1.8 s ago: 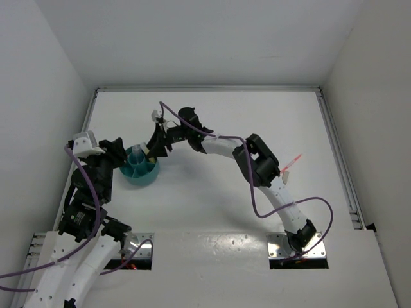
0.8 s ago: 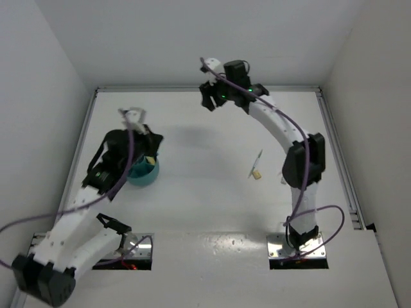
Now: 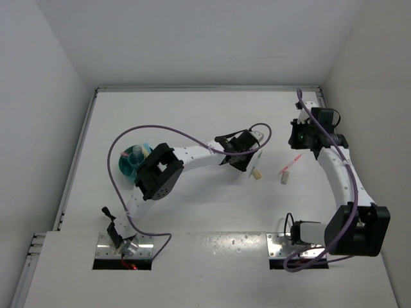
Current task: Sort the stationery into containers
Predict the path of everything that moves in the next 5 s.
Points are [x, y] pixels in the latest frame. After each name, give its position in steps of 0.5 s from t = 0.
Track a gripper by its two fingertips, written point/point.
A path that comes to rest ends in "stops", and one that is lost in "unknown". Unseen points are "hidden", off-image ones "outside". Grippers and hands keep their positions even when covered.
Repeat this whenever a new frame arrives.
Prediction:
pale green pen: [255, 164] [255, 164] hidden hidden [192, 117] hidden hidden hidden hidden [118, 146] [123, 160]
robot's left gripper: [241, 165]/[245, 167] [249, 158]/[256, 161] [255, 161]/[261, 165] [254, 161]/[256, 162] [230, 147]/[231, 147] [126, 136]/[127, 136] [116, 147]/[117, 147] [116, 157]/[117, 156] [120, 143]/[121, 142] [129, 146]/[129, 145] [129, 163]/[129, 162]
robot's right gripper: [290, 142]/[290, 142] [293, 146]/[293, 146] [293, 145]/[293, 145] [293, 145]/[293, 145] [287, 147]/[290, 147] [273, 154]/[282, 150] stops

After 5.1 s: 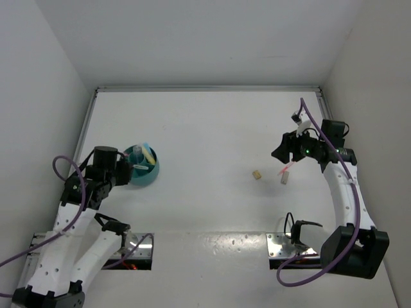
pale green pen: [125, 165] [127, 163] [128, 162] [129, 163] [130, 165] [129, 165] [126, 165] [107, 96] [126, 129] [131, 142] [132, 143]
robot's left gripper: [132, 165]/[132, 164] [136, 160]/[135, 159] [136, 161]/[136, 160] [133, 164]/[132, 163] [135, 166]/[135, 165] [137, 164]/[137, 164] [133, 165]/[132, 164] [107, 102]/[107, 101] [126, 130]/[127, 130] [134, 145]/[135, 145] [129, 143]/[130, 143]

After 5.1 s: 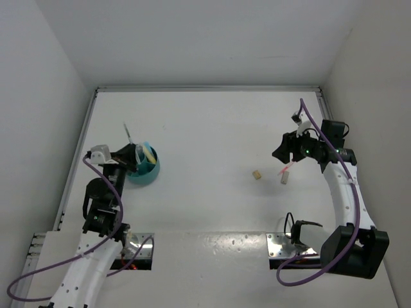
pale green pen: [132, 143] [140, 155] [135, 154] [127, 156] [120, 152] [116, 149] [116, 148] [117, 149] [118, 152] [118, 155] [119, 158]
robot's left gripper: [132, 144]/[133, 144] [144, 157]/[145, 157] [134, 154]/[135, 154] [128, 155]/[129, 155] [122, 155]/[123, 155] [116, 151]/[117, 150] [117, 150]/[118, 149] [117, 152]/[118, 151] [118, 155]/[118, 154] [117, 157]/[119, 156] [116, 159]/[120, 157]

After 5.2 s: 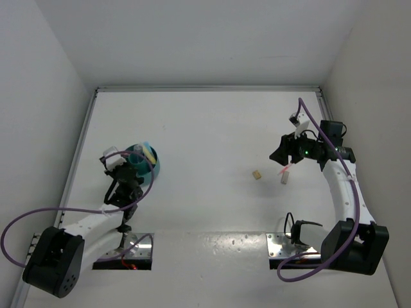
pink pen: [290, 164] [290, 164] [290, 164] [290, 164] [290, 164] [290, 164] [286, 156] [253, 134] [176, 106] [138, 118] [116, 148]
robot's left gripper: [115, 159]/[119, 157] [103, 144]/[104, 144] [171, 142]/[186, 145] [171, 147]/[182, 153] [169, 146]/[181, 153] [167, 145]/[179, 151] [164, 144]/[177, 150] [148, 141]/[163, 145] [92, 148]/[110, 139] [80, 152]/[96, 141] [81, 151]/[98, 140]
robot's right gripper: [270, 156]/[279, 151] [272, 155]/[278, 152] [290, 153]/[302, 152] [290, 163]/[298, 165] [292, 161]/[299, 165] [294, 160]/[300, 164] [296, 160]/[297, 160] [273, 106]/[273, 106] [169, 104]/[169, 104] [131, 110]/[131, 110] [113, 141]/[113, 141]

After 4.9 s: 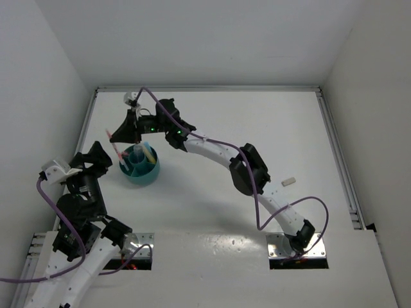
pink pen: [115, 147] [119, 152] [120, 155] [123, 158] [126, 156] [128, 154] hidden hidden hidden hidden hidden
robot's left gripper: [81, 151]/[97, 140] [82, 150]/[99, 140] [82, 150]/[99, 140] [81, 151]/[98, 141] [81, 151]/[99, 141] [81, 151]/[99, 141] [111, 138]/[111, 138] [191, 138]/[191, 138] [166, 128]/[183, 135] [163, 129]/[181, 135] [162, 128]/[180, 135]
robot's right gripper: [112, 138]/[112, 138] [115, 144]/[115, 144] [118, 151]/[118, 151] [118, 154]/[119, 151] [118, 159]/[119, 148] [116, 156]/[118, 143] [137, 112]/[137, 112] [252, 135]/[260, 129] [251, 171]/[259, 166] [251, 173]/[258, 169] [255, 174]/[261, 171]

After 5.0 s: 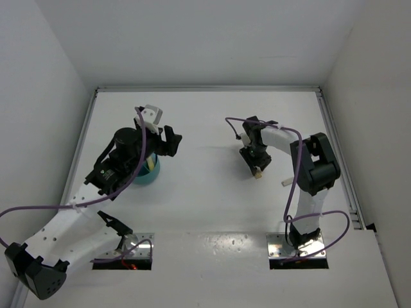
yellow highlighter: [149, 158] [149, 158] [149, 158] [149, 158] [149, 158] [149, 158] [149, 160] [150, 166] stops
tan eraser: [257, 175] [250, 171] [192, 161] [140, 159] [135, 166] [135, 167] [134, 171] [135, 182] stops
robot's left gripper: [162, 128]/[180, 135] [154, 127]/[173, 132] [113, 126]/[132, 122] [103, 128]/[122, 122] [99, 128]/[118, 122] [99, 128]/[118, 122] [99, 128]/[117, 122] [102, 127]/[114, 124] [109, 126]/[110, 126] [142, 125]/[158, 127] [154, 129]/[162, 131]
robot's right gripper: [255, 174]/[261, 171] [249, 169]/[249, 169] [166, 152]/[167, 150] [141, 157]/[141, 155] [133, 164]/[134, 162] [134, 165]/[134, 164] [135, 168]/[136, 163] [134, 172]/[134, 168] [146, 143]/[146, 143] [268, 133]/[277, 127] [285, 175]/[284, 168]

